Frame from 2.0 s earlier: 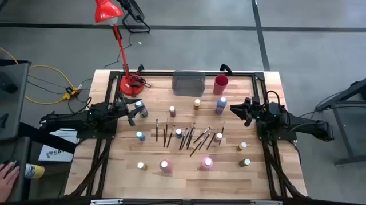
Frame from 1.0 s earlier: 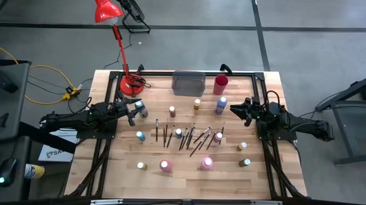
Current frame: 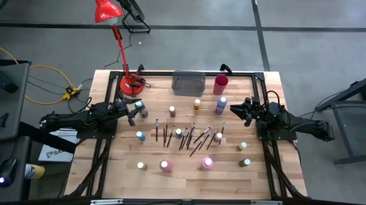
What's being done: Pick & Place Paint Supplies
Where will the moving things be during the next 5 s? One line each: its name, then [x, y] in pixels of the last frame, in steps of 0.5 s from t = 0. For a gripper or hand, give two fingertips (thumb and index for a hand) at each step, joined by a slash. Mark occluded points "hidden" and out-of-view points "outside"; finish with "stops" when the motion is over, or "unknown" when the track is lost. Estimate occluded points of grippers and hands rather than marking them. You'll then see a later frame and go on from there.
robot's right gripper: [230, 109]/[230, 106] [230, 109]/[230, 106] [230, 109]/[230, 107] [231, 114]/[231, 113] [240, 127]/[241, 126] [249, 131]/[252, 130] [250, 139]/[254, 138] [240, 145]/[249, 143] [241, 146]/[248, 143] [243, 146]/[248, 144] [241, 145]/[245, 144]

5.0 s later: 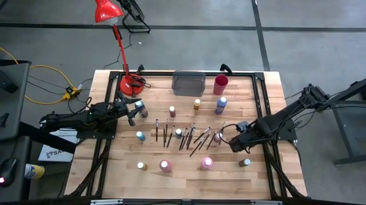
hand on the right: outside outside outside [195, 201]/[201, 195] [193, 192]/[198, 187] [192, 183]/[198, 179] [194, 179]/[199, 174] [195, 175]/[201, 171] [196, 176]/[201, 171] [198, 179]/[202, 174] outside
robot's right gripper: [241, 145]/[245, 144] [227, 128]/[231, 126] [210, 95]/[212, 92] [204, 78]/[206, 74] [201, 78]/[204, 76] [200, 78]/[204, 76] [200, 78]/[203, 77] [202, 77]/[205, 76] [201, 76]/[206, 74] [200, 77]/[205, 75] [200, 97]/[205, 93]

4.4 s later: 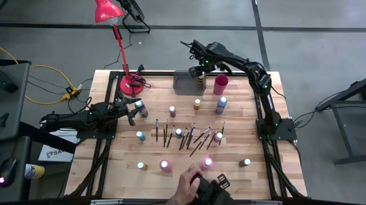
yellow paint bottle: [197, 104] [197, 104] [197, 104] [197, 104] [198, 105] hidden [200, 84] stops
hand on the right: [198, 179]/[202, 174] outside outside outside outside outside [195, 193]/[201, 188] [196, 187]/[202, 182] [195, 183]/[201, 179] [195, 182]/[201, 178] [197, 184]/[202, 179]
robot's right gripper: [200, 75]/[205, 73] [201, 93]/[206, 90] [198, 103]/[202, 99] [197, 104]/[201, 100] [198, 104]/[201, 101] [198, 86]/[201, 84] [201, 81]/[204, 79] [202, 79]/[206, 77] stops

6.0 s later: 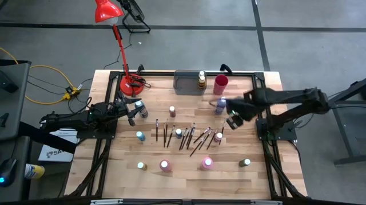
dark green paint bottle: [244, 163] [244, 163] hidden [256, 162] [256, 161] [256, 159] [256, 158] [256, 157] [256, 157] [256, 157] [244, 145]
robot's right gripper: [239, 124]/[245, 120] [246, 145]/[253, 142] [245, 161]/[253, 160] [246, 160]/[255, 158] [247, 158]/[254, 154] [250, 159]/[253, 152] [246, 157]/[249, 150] [248, 156]/[250, 150] [250, 157]/[252, 150] [249, 157]/[251, 152] [248, 156]/[250, 153]

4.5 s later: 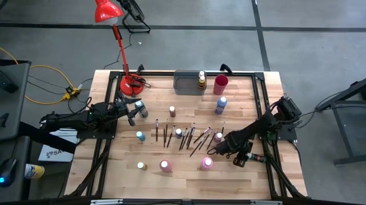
dark green paint bottle: [256, 157] [244, 145] [231, 132] [224, 125] hidden hidden hidden hidden hidden hidden hidden
robot's right gripper: [249, 157]/[251, 152] [248, 156]/[250, 153] [233, 145]/[235, 143] [213, 100]/[215, 97] [200, 79]/[203, 77] [200, 78]/[204, 76] [200, 79]/[204, 77] [200, 80]/[203, 79] stops

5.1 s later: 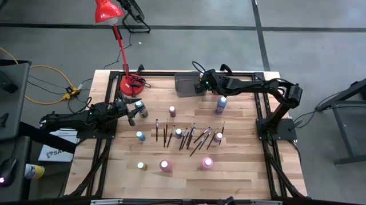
small pink paint bottle: [218, 137] [218, 137] [218, 137] [218, 137] [218, 137] [217, 136] [209, 117] [196, 86] hidden hidden hidden
robot's right gripper: [201, 82]/[206, 81] [201, 89]/[205, 87] [217, 122]/[218, 117] [222, 137]/[222, 131] [219, 141]/[218, 133] [217, 139]/[217, 135] [208, 118]/[209, 113] [194, 83]/[197, 80] [191, 73]/[194, 71] stops

